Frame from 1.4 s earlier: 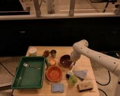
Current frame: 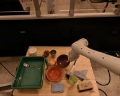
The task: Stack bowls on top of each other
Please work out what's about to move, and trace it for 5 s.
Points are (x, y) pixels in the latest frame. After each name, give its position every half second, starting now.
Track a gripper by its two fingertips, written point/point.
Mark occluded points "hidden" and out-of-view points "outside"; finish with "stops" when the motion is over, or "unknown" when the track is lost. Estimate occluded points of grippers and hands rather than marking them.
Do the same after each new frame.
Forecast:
dark purple bowl: (63, 61) (63, 62) (62, 64) (62, 65) (61, 66) (61, 67) (61, 67) (59, 67) (57, 68) (56, 68) (55, 69)
robot's right gripper: (70, 62)/(69, 62) (69, 63)/(68, 63) (69, 64)/(68, 64) (68, 65)/(67, 65) (68, 65)/(67, 65) (68, 65)/(67, 65) (67, 65)/(67, 65) (65, 65)/(64, 65) (63, 66)/(62, 66) (62, 66)/(61, 66) (61, 66)/(60, 66)

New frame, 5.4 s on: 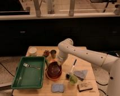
robot's right gripper: (61, 66)/(60, 66) (61, 66)/(60, 67) (60, 66)/(60, 67) (62, 65)/(58, 68) (64, 64)/(55, 70) (64, 64)/(55, 70) (64, 64)/(56, 70) (64, 64)/(55, 69) stops

